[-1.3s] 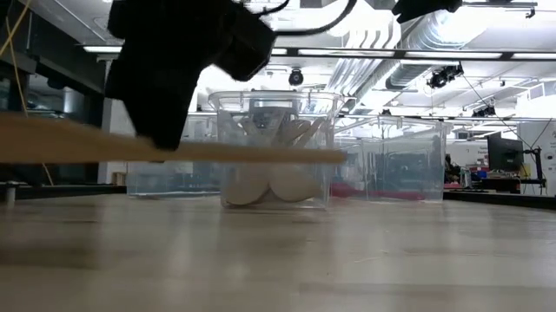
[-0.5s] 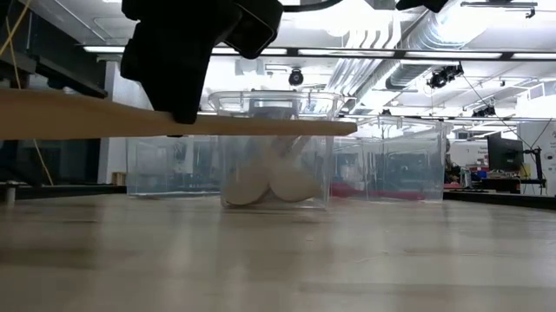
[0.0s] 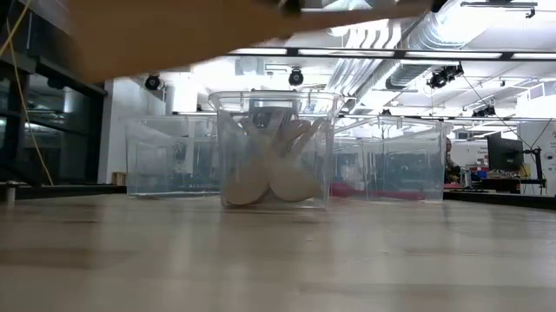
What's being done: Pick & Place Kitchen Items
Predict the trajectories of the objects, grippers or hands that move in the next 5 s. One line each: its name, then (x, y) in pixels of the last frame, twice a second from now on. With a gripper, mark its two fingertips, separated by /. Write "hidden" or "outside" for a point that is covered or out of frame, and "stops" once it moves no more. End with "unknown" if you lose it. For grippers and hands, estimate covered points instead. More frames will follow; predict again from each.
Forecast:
wooden spatula: (208, 28) (253, 22) (297, 16) (341, 10) (341, 11) (341, 11) (341, 11) (348, 32) (356, 49) (362, 68) (366, 90)
robot's left gripper: (271, 51)/(281, 34) outside outside outside outside outside outside outside outside (248, 23)/(261, 19) (246, 34)/(256, 26)
robot's right gripper: outside/(397, 7) outside outside outside outside outside outside outside outside/(369, 1) (364, 44)/(366, 47) (371, 38)/(374, 41)

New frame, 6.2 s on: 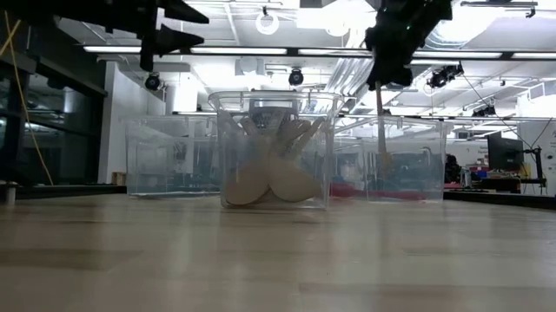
wooden spatula: (381, 132) (385, 156) (375, 172) stops
robot's left gripper: (205, 39)/(210, 21) (203, 39)/(207, 21) (185, 35)/(188, 17) (164, 51)/(168, 35) (172, 57)/(174, 39) (153, 55)/(152, 37) (148, 61)/(149, 44) (138, 61)/(140, 46) (151, 69)/(150, 53) (150, 93)/(153, 80) (149, 96)/(152, 84)
robot's right gripper: (369, 83)/(371, 88) (367, 113)/(372, 117) (363, 98)/(377, 110) (384, 45)/(394, 63) (375, 4)/(375, 35) outside/(405, 28) (430, 3)/(418, 38) (451, 11)/(432, 48) (443, 25)/(428, 59) (434, 61)/(426, 90) (435, 60)/(425, 83)

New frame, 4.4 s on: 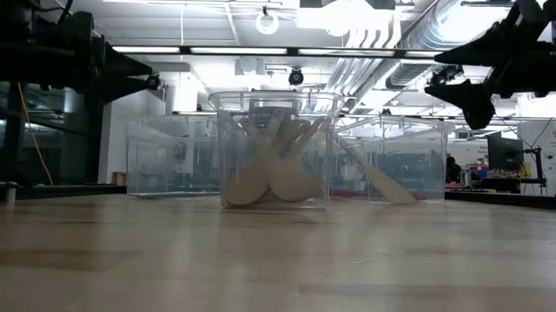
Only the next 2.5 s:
robot's left gripper: (151, 89)/(152, 76) (149, 97)/(152, 85) (150, 88)/(152, 80) (152, 76)/(147, 68) (150, 90)/(144, 81) (150, 90)/(144, 81)
robot's right gripper: (435, 58)/(426, 87) (434, 63)/(425, 89) (449, 63)/(430, 83) (453, 61)/(432, 82) stops

